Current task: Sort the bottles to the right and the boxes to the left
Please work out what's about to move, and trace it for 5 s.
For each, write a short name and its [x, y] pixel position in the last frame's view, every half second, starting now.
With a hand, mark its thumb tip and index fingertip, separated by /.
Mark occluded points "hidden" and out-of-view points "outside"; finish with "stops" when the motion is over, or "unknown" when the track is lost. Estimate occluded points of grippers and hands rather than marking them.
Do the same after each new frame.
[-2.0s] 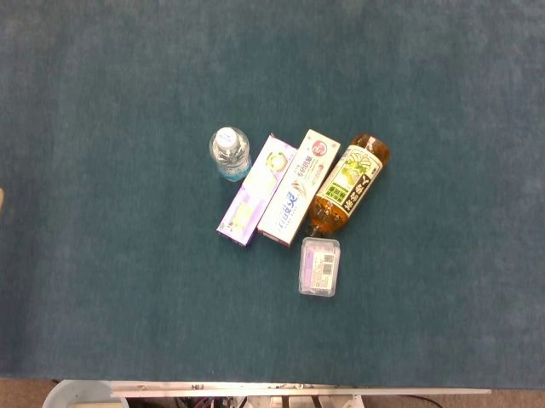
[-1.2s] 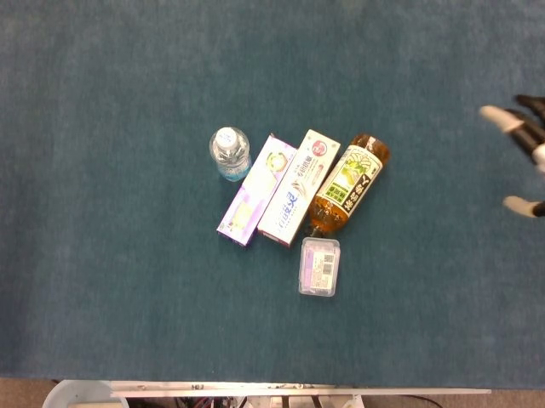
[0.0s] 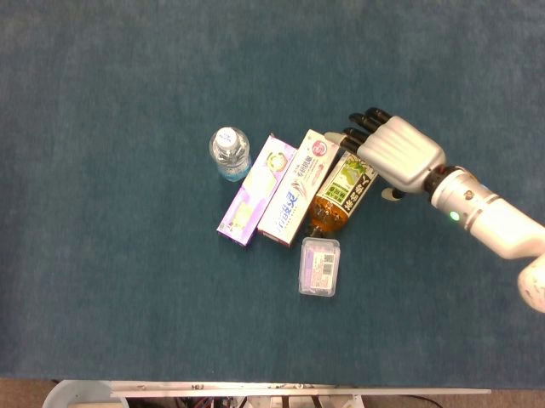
amber tea bottle: [349, 183] [349, 183] [352, 187] [355, 194] [367, 188] [383, 166] [403, 142] stops
right robot hand: [383, 194]/[326, 135] [376, 197]/[320, 145] [387, 195]/[343, 150] [387, 207]/[342, 164] [396, 200]/[358, 157] [412, 177]/[382, 131] [430, 158]/[405, 107] [428, 160]/[399, 105] [391, 186]/[347, 133] [361, 200]/[312, 149] [329, 198]/[276, 140]

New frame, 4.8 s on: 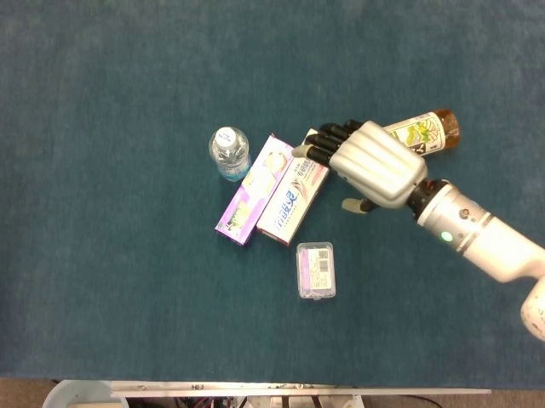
clear water bottle: [231, 154] [231, 154] [231, 154] [231, 154] [229, 156] [230, 150] [237, 139] [287, 139] [362, 159] [408, 179] [413, 184]
right robot hand: [344, 204]/[294, 153] [306, 188]/[250, 122] [267, 178]/[212, 105] [244, 179]/[192, 107] [227, 174]/[191, 127] [225, 167]/[202, 130] [231, 155]/[213, 120] [284, 155]/[263, 119] [360, 174]/[340, 138] [405, 193]/[388, 158] [410, 198]/[393, 167]

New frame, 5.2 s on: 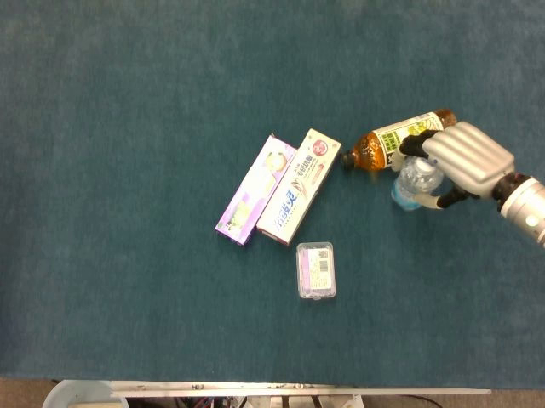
small clear plastic box: [316, 270] [316, 270] [316, 270] [316, 270] [316, 270] [316, 270] [316, 270] [316, 270] [306, 270] stops
right robot hand: [415, 197]/[396, 167] [427, 190]/[390, 131] [427, 181]/[391, 116] [386, 191]/[343, 124] [353, 241]/[300, 192] [360, 291]/[302, 258] [378, 297]/[322, 268] [364, 301]/[311, 275] [337, 291]/[286, 263] [316, 277]/[263, 243] [326, 248]/[265, 197]

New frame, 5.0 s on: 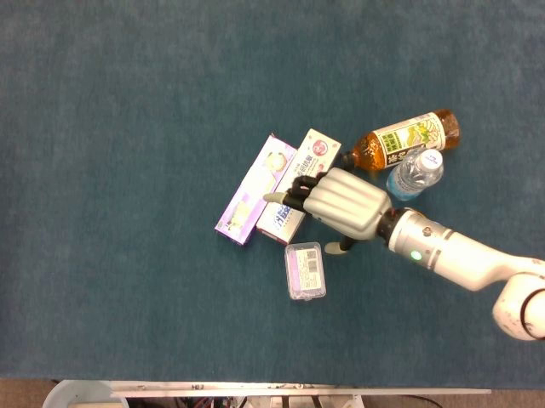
purple toothpaste box: [257, 190] [257, 190] [257, 190] [251, 186] [231, 167] stops
white toothpaste box: [299, 187] [299, 187] [299, 187] [294, 184] [275, 178] stops
left robot hand: outside outside outside outside outside outside outside [84, 190]/[98, 116] [147, 197]/[175, 128] [185, 214]/[214, 148] [202, 222]/[233, 158]
right robot hand: [326, 248]/[265, 197] [318, 225]/[259, 172] [321, 213]/[261, 163] [303, 204]/[243, 151] [275, 202]/[215, 145] [281, 200]/[226, 127] [365, 168]/[329, 78] [464, 136]/[461, 28] [514, 121]/[531, 7] [526, 122]/[543, 8] [534, 121]/[543, 8]

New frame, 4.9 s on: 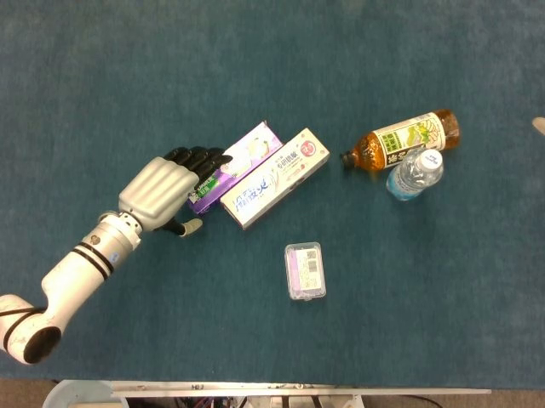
purple toothpaste box: [231, 167] [231, 167] [226, 160] [223, 157] [190, 156] [152, 166] [159, 172] stops
left robot hand: [200, 223]/[231, 158] [210, 219]/[242, 156] [195, 198]/[221, 136] [197, 192]/[214, 142] [167, 189]/[177, 147] [134, 201]/[143, 158] [160, 205]/[178, 143] [194, 216]/[221, 148] [225, 229]/[257, 163] [244, 233]/[277, 169] [254, 225]/[285, 160]
right robot hand: [534, 122]/[543, 8] [536, 120]/[543, 7] [534, 122]/[543, 8] [534, 122]/[543, 8] [529, 121]/[543, 7] [522, 121]/[542, 7] [526, 119]/[543, 6] [530, 117]/[543, 5] [534, 116]/[543, 4] stops

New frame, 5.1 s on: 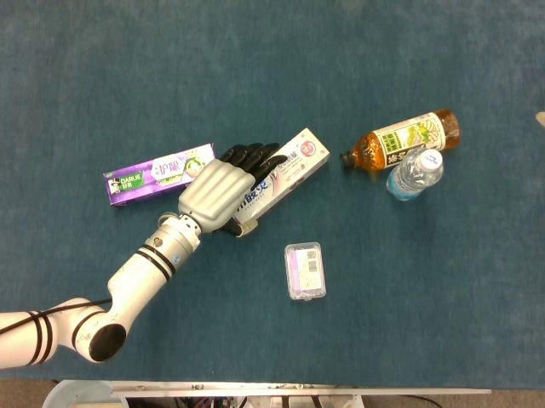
purple toothpaste box: [162, 174] [162, 174] [161, 174] [160, 174] [159, 172] [158, 172] [158, 171] [158, 170] [156, 168] [143, 162] [121, 159]
white toothpaste box: [275, 178] [273, 175] [269, 172] [268, 169] [267, 166] [267, 167] [267, 167] [263, 168] [252, 172] [228, 175] [202, 177]
left robot hand: [255, 223]/[286, 158] [249, 217]/[279, 154] [237, 208]/[264, 153] [238, 201]/[260, 157] [235, 196]/[259, 152] [236, 193]/[263, 148] [240, 190]/[267, 145] [235, 191]/[261, 146] [224, 192]/[249, 148] [200, 190]/[222, 148] [174, 194]/[194, 151]

